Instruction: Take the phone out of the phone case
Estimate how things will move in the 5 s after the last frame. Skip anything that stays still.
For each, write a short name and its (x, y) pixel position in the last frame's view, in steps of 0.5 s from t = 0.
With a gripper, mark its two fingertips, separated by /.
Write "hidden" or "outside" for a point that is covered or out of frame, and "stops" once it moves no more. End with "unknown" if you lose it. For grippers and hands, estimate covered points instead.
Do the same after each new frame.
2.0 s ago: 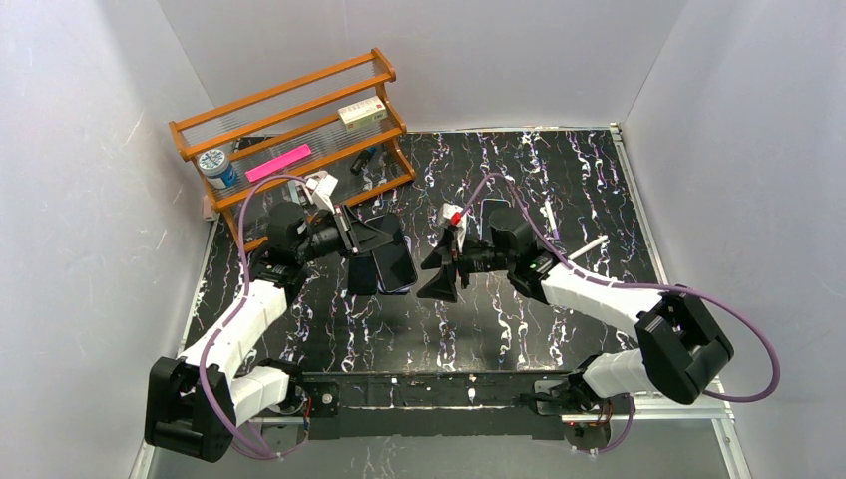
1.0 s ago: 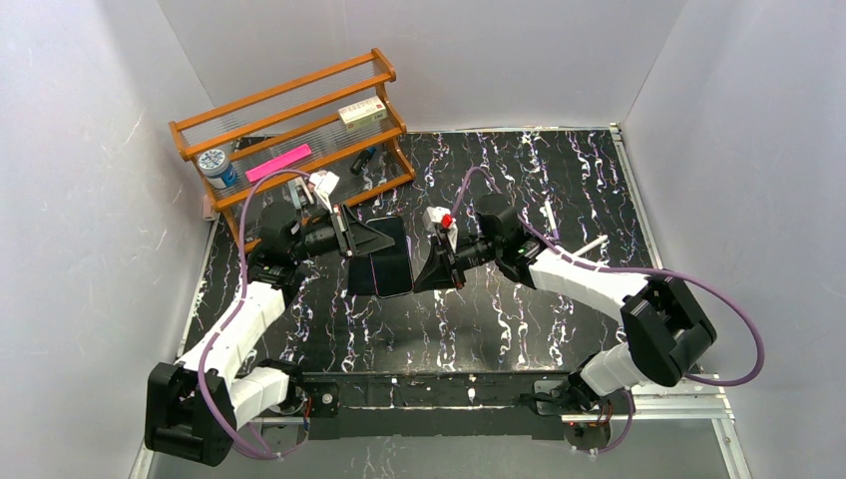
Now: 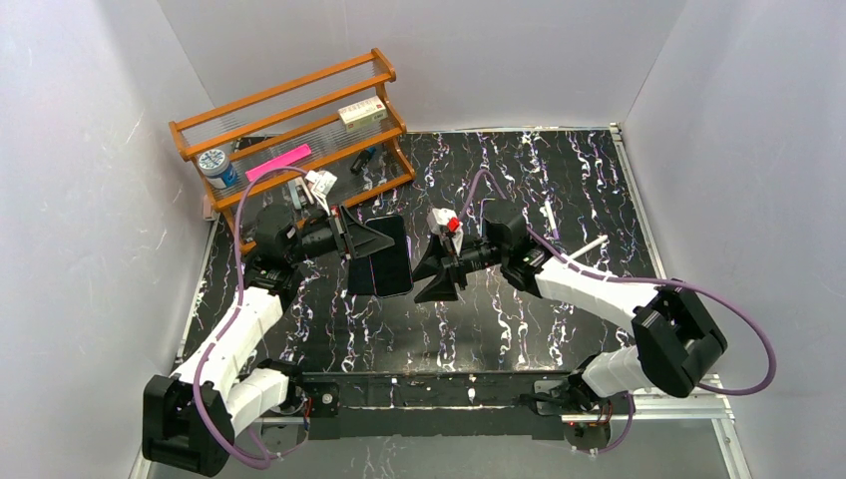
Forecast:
black-screened phone with purple edges: (389, 255) (389, 257) (391, 256) (392, 252) (393, 247) (392, 246) (390, 243) (389, 241) (391, 239) (397, 239) (404, 234)
black phone case: (389, 255) (389, 257) (391, 256) (392, 252) (393, 247) (392, 246) (390, 243) (389, 241) (391, 239) (397, 239) (404, 234)
left gripper: (394, 241)/(390, 246) (396, 243)/(392, 248) (398, 241)/(394, 246) (399, 235)/(395, 241) (400, 230)/(396, 236) (399, 227)/(395, 234) (396, 224)/(392, 231) (395, 221)/(391, 229) (397, 220)/(393, 228) stops
right gripper: (411, 278)/(414, 300) (411, 280)/(411, 297) (412, 279)/(410, 293) (413, 273)/(411, 290) (414, 267)/(412, 286) (426, 256)/(417, 278) (418, 267)/(414, 275) (412, 270)/(411, 274) (409, 268)/(410, 273) (406, 267)/(409, 272) (409, 261)/(413, 266)

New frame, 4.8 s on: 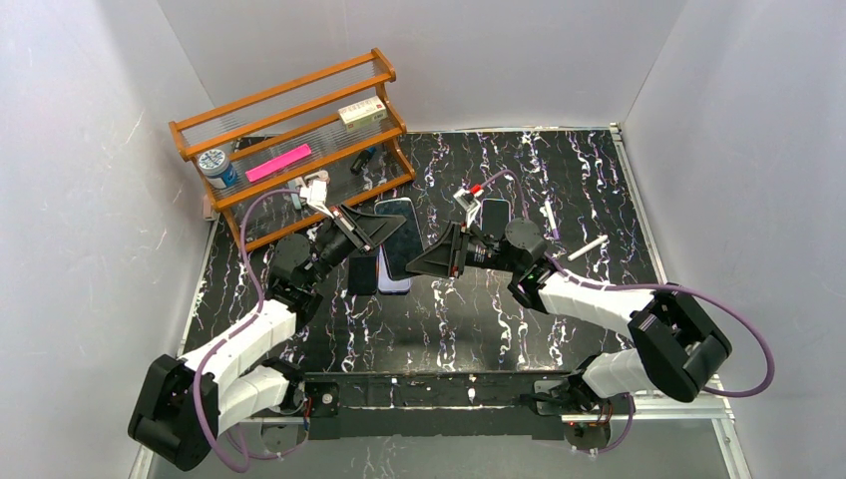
black-screened phone with purple edges: (400, 239) (410, 226) (416, 218) (416, 217) (418, 216) (419, 215) (419, 216) (419, 214) (420, 231) (423, 247) (429, 258)
black phone case: (400, 239) (410, 226) (416, 218) (416, 217) (418, 216) (419, 215) (419, 216) (419, 214) (399, 203) (372, 214) (349, 239)
left gripper: (406, 218)/(402, 226) (398, 226)/(391, 234) (397, 240)/(388, 247) (401, 249)/(392, 254) (404, 249)/(396, 255) (405, 249)/(398, 255) (408, 250)/(400, 257) (410, 236)/(406, 243) (395, 222)/(389, 228) (371, 227)/(365, 232) (346, 243)/(339, 248)
right gripper: (406, 266)/(410, 271) (415, 253)/(419, 258) (420, 245)/(424, 250) (420, 245)/(424, 250) (421, 244)/(425, 249) (422, 243)/(426, 248) (422, 243)/(426, 249) (422, 242)/(426, 248) (423, 258)/(427, 263) (426, 270)/(431, 276) (430, 278)/(435, 284)

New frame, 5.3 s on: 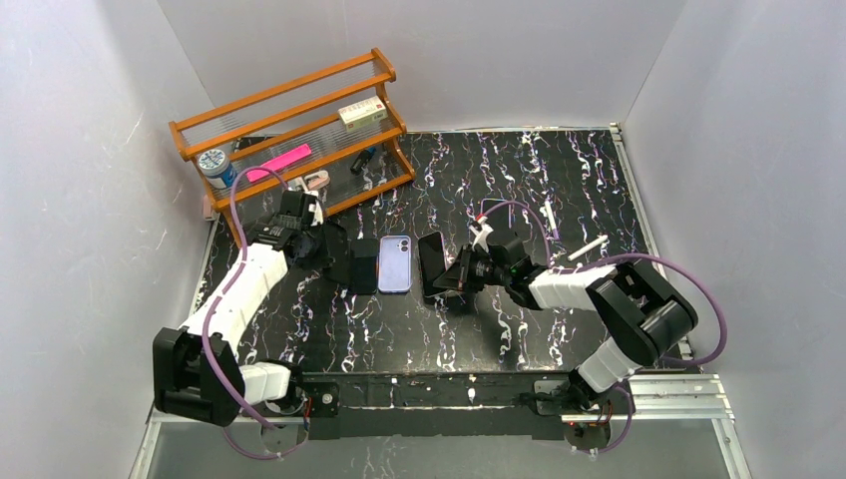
black-screened phone with purple edges: (432, 265) (451, 240) (457, 242) (457, 243) (456, 245) (454, 247) (435, 260) (412, 263) (389, 259) (348, 253) (331, 266)
black phone case: (336, 253) (397, 249) (428, 259) (428, 253) (428, 259) stops
left gripper: (333, 251)/(325, 257) (389, 255)/(383, 261) (421, 267)/(414, 272) (423, 262)/(416, 269) (417, 252)/(416, 269) (411, 236)/(418, 266) (421, 222)/(429, 250) (414, 228)/(416, 247) (396, 238)/(390, 247) (357, 238)/(343, 241) (347, 249)/(325, 249)
right gripper: (432, 282)/(438, 288) (447, 262)/(452, 267) (452, 266)/(457, 271) (453, 267)/(459, 273) (453, 269)/(458, 274) (451, 271)/(456, 276) (439, 279)/(445, 285) (433, 278)/(441, 287) (431, 272)/(442, 285) (434, 264)/(451, 282) (452, 257)/(467, 280)

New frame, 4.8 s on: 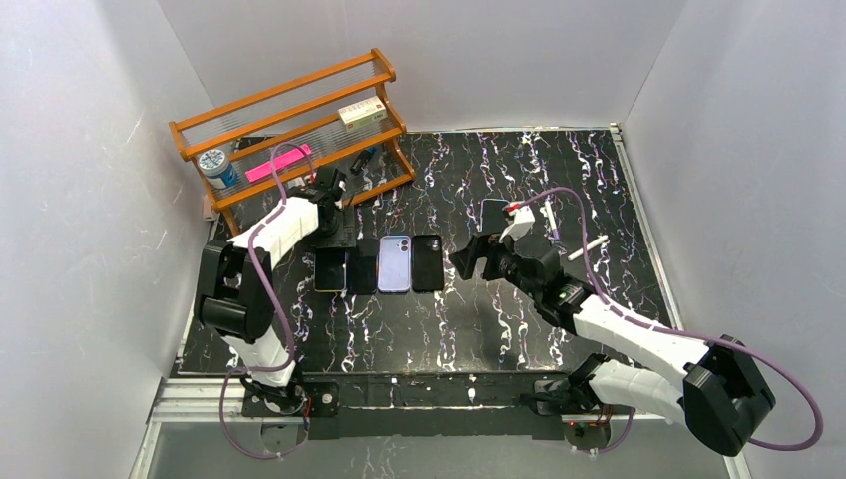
phone in light blue case: (494, 225) (494, 225) (494, 225) (494, 225) (494, 225) (494, 225) (494, 225) (497, 236) (486, 260) (463, 276) (446, 278)
left gripper: (346, 247)/(325, 247) (347, 251)/(324, 251) (350, 248)/(325, 249) (350, 243)/(326, 246) (347, 219)/(340, 244) (336, 218)/(340, 256) (347, 227)/(349, 264) (354, 228)/(365, 262) (377, 225)/(395, 255) (403, 224)/(424, 253) (423, 239)/(436, 264)
right gripper: (449, 257)/(465, 279) (455, 258)/(470, 282) (458, 259)/(472, 282) (464, 258)/(475, 280) (480, 228)/(484, 255) (476, 194)/(484, 234) (472, 187)/(480, 224) (483, 204)/(490, 235) (472, 242)/(482, 265) (450, 270)/(464, 287) (434, 277)/(450, 291)

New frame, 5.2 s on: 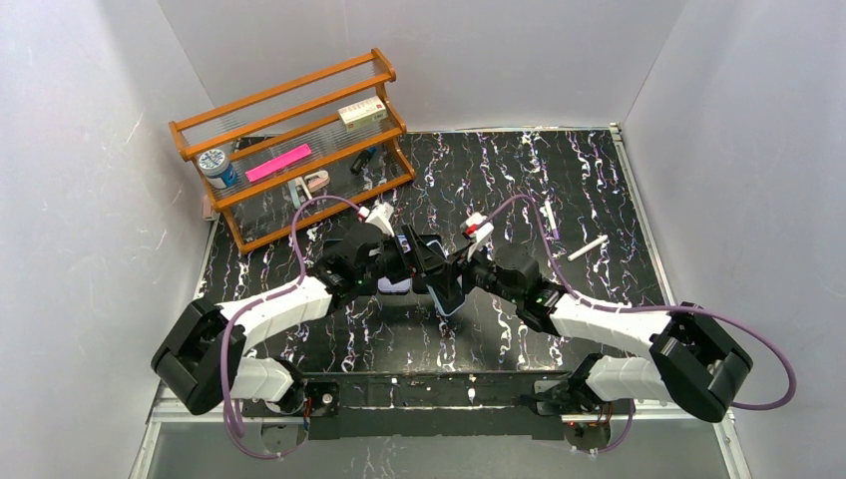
phone in light blue case: (443, 278) (440, 277) (401, 247) (404, 238) (404, 237) (405, 236) (403, 236) (402, 239) (403, 248) stops
left gripper: (428, 246)/(438, 269) (435, 259)/(430, 269) (391, 235)/(381, 245) (393, 226)/(382, 240) (391, 223)/(381, 236) (391, 221)/(381, 235) (391, 221)/(382, 232) (395, 222)/(389, 230) (399, 230)/(394, 236) (402, 233)/(397, 239) (406, 235)/(399, 241)
right gripper: (431, 278)/(448, 291) (428, 278)/(447, 291) (443, 252)/(430, 273) (421, 271)/(424, 279) (420, 267)/(425, 275) (422, 267)/(428, 273) (433, 257)/(432, 271) (442, 253)/(443, 275) (434, 259)/(437, 278) (432, 269)/(433, 283) (432, 275)/(431, 287)

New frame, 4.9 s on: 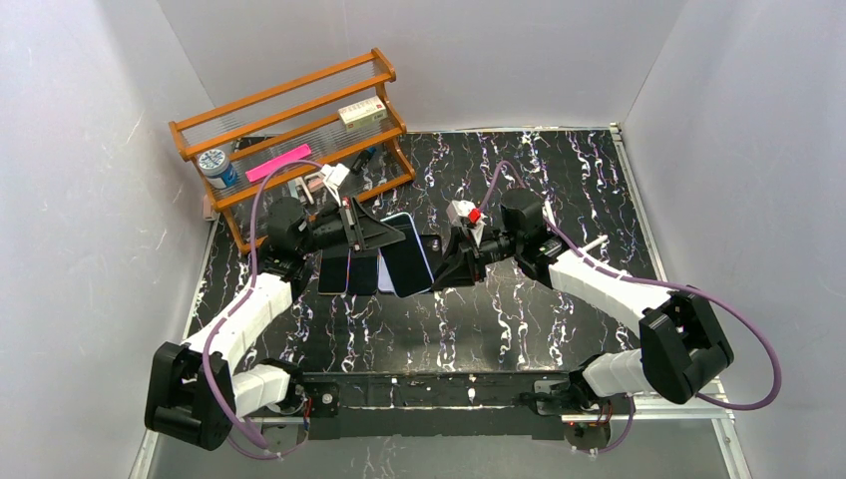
phone in light blue case: (406, 254) (406, 252) (406, 249) (405, 243) (400, 236) (400, 236) (404, 236) (414, 240) (416, 233) (420, 226) (420, 225)
left gripper: (406, 236)/(399, 242) (407, 232)/(400, 239) (407, 228)/(400, 234) (404, 222)/(398, 230) (397, 217)/(392, 224) (396, 215)/(392, 223) (401, 216)/(396, 224) (412, 223)/(405, 232) (410, 232)/(400, 241) (406, 248)/(396, 256) (411, 253)/(400, 261)
right gripper: (432, 277)/(431, 288) (430, 270)/(430, 283) (429, 262)/(429, 278) (434, 256)/(435, 275) (429, 259)/(429, 268) (424, 259)/(427, 265) (420, 256)/(424, 263) (421, 251)/(425, 258) (424, 245)/(428, 252) (428, 239)/(432, 246) (428, 238)/(432, 245)

